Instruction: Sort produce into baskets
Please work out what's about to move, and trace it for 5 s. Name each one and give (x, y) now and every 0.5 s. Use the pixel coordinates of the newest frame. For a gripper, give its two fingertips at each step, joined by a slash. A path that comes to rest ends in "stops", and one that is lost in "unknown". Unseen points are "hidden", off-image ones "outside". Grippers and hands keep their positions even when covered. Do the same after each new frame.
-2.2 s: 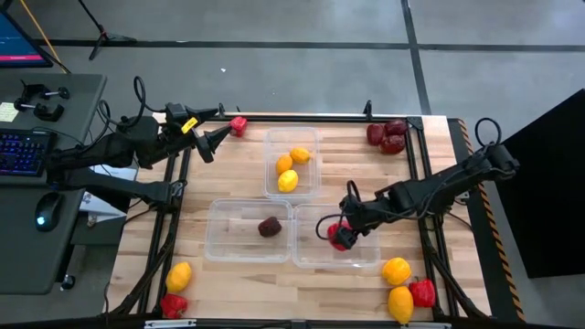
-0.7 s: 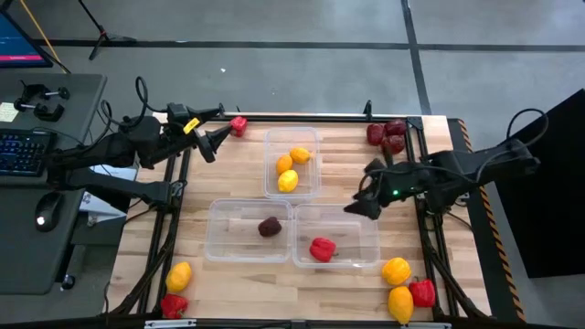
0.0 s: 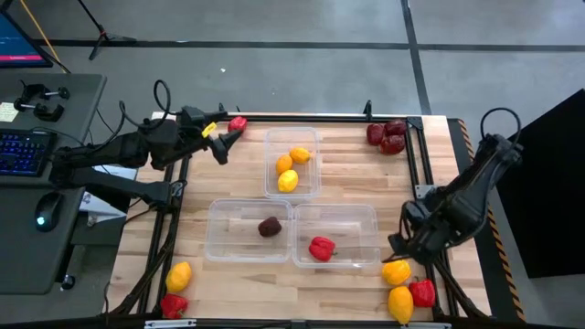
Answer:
yellow bell pepper: (396, 271) (396, 271) (398, 270) (401, 269) (402, 235) (379, 221) (366, 228) (353, 235) (342, 241) stops
robot's left gripper: (228, 113)/(243, 128) (228, 109)/(242, 124) (229, 110)/(243, 125) (228, 110)/(243, 125) (227, 108)/(242, 124) (227, 108)/(242, 124) (228, 108)/(242, 123) (224, 109)/(239, 118) (218, 113)/(236, 119) (231, 121)/(248, 126) (232, 127)/(246, 133)
robot's right gripper: (398, 251)/(420, 245) (393, 273)/(412, 265) (391, 272)/(410, 265) (395, 272)/(410, 265) (413, 229)/(415, 228) (373, 216)/(373, 216) (343, 207)/(343, 207) (363, 193)/(376, 185) (353, 177)/(369, 167) (348, 186)/(364, 177) (344, 190)/(360, 182)

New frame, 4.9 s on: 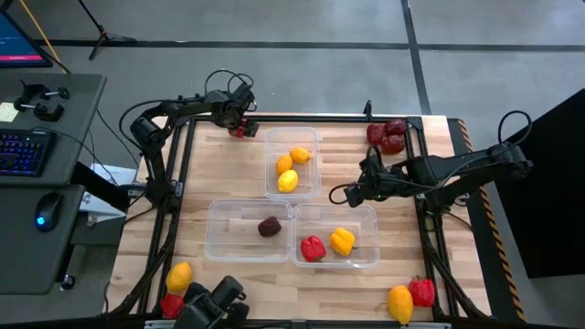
red bell pepper: (238, 127) (268, 158) (298, 189) (311, 208) (317, 223) (318, 229) stops
yellow mango: (179, 277) (179, 277) (179, 277) (179, 277) (179, 277) (179, 277) (179, 277) (179, 277) hidden (179, 278) (199, 257)
robot's left gripper: (231, 128)/(247, 134) (233, 103)/(244, 107) (289, 169)/(294, 184) (317, 208)/(319, 224) (313, 218)/(313, 237) (270, 207)/(267, 233) (193, 220)/(204, 241) (169, 263)/(183, 284) (173, 265)/(184, 287) stops
robot's right gripper: (344, 190)/(360, 183) (344, 188)/(360, 179) (339, 167)/(356, 158) (345, 151)/(362, 138) (344, 155)/(360, 142) (338, 156)/(353, 147) (329, 168)/(344, 159) (331, 177)/(345, 165) stops

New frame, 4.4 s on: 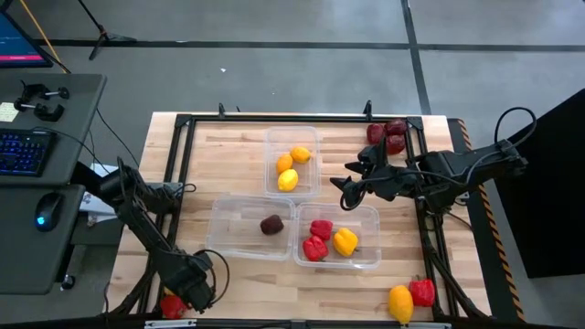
yellow mango: (175, 282) (195, 261) (215, 240) (244, 206) (288, 154) (293, 165) (298, 177) (302, 183) stops
robot's left gripper: (173, 269)/(184, 290) (173, 267)/(182, 286) (189, 268)/(193, 286) (250, 203)/(255, 222) (283, 151)/(293, 164) (288, 148)/(298, 161) (287, 143)/(300, 159) (252, 145)/(260, 166) (253, 155)/(261, 177) stops
robot's right gripper: (331, 179)/(344, 167) (331, 179)/(344, 166) (332, 179)/(345, 166) (332, 188)/(345, 174) (337, 197)/(348, 181) (337, 191)/(350, 176) (339, 181)/(354, 167) (351, 220)/(360, 205) (393, 289)/(412, 277) (394, 309)/(414, 299) (393, 311)/(413, 302)

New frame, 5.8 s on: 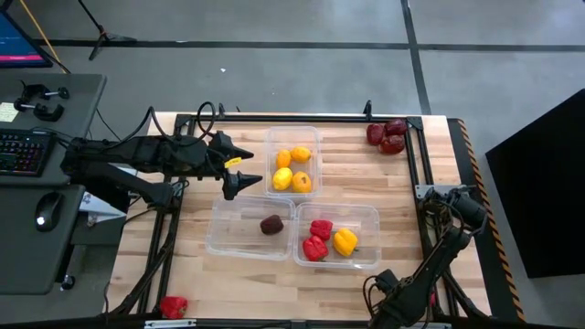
large yellow mango: hidden hidden (343, 252) (294, 166) (297, 164) (305, 153) (299, 144) (301, 144) (299, 159) (296, 166) (295, 168)
robot's left gripper: (253, 156)/(262, 177) (254, 156)/(261, 178) (246, 152)/(240, 179) (217, 155)/(212, 180) (219, 155)/(215, 181) (234, 138)/(238, 165) (265, 141)/(270, 158) (240, 124)/(243, 144) (239, 125)/(242, 145) (238, 123)/(243, 140) (245, 125)/(251, 141)
robot's right gripper: (392, 308)/(409, 298) outside/(395, 318) (325, 252)/(331, 235) (295, 173)/(305, 160) (297, 172)/(308, 160) (300, 163)/(307, 155) (298, 154)/(305, 146) (298, 149)/(307, 141) (301, 138)/(313, 130) (345, 133)/(363, 129) (358, 160)/(378, 156)

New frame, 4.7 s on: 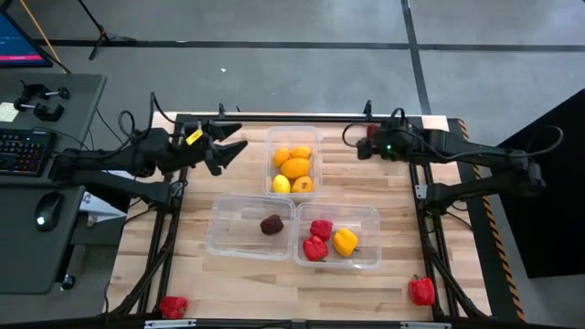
dark red apple: hidden hidden hidden hidden (392, 145) (393, 140) (376, 141) (330, 168) (284, 196) (266, 217) (266, 234)
dark purple fruit: (271, 225) (271, 225) (271, 225) (271, 225) (271, 225) (271, 225) (271, 225) (271, 225) (271, 225) (261, 229) (244, 235)
robot's left gripper: (242, 125)/(248, 142) (244, 124)/(250, 136) (245, 142)/(248, 157) (233, 140)/(240, 155) (229, 133)/(239, 146) (222, 129)/(229, 143) (210, 130)/(216, 146) (214, 138)/(221, 156) (216, 134)/(220, 148) (225, 140)/(231, 152) (231, 142)/(239, 154)
robot's right gripper: (356, 145)/(376, 143) (362, 154)/(383, 155) (379, 145)/(401, 150) (387, 140)/(403, 153) (388, 138)/(401, 152) (386, 139)/(398, 150) (351, 119)/(361, 122) (280, 183)/(285, 179) (258, 218)/(266, 203) (259, 230)/(263, 211) (267, 201)/(275, 180)

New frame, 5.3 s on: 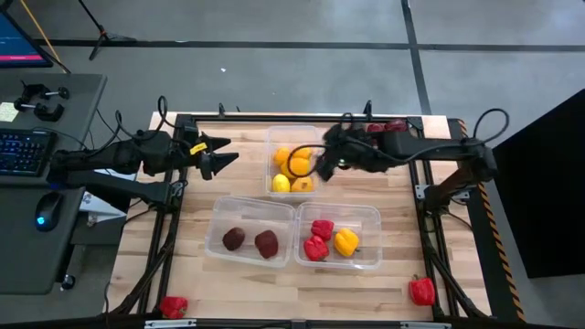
dark red apple: (376, 134) (376, 134) (376, 134) (375, 134) (373, 134) (343, 152) (306, 175) (269, 197) (266, 210) (271, 220) (275, 228)
robot's left gripper: (231, 141)/(239, 154) (232, 144)/(239, 157) (233, 146)/(238, 165) (234, 147)/(240, 163) (233, 144)/(243, 158) (226, 146)/(239, 161) (223, 147)/(235, 166) (232, 155)/(240, 173) (239, 164)/(241, 182) (242, 170)/(245, 191) (239, 200)/(233, 220)
robot's right gripper: (315, 156)/(333, 138) (356, 167)/(377, 156) (365, 136)/(386, 139) (366, 134)/(387, 135) (361, 136)/(380, 135) (360, 126)/(374, 124) (301, 163)/(308, 156) (253, 213)/(259, 202) (258, 220)/(264, 205) (255, 217)/(265, 198) (264, 200)/(272, 180)

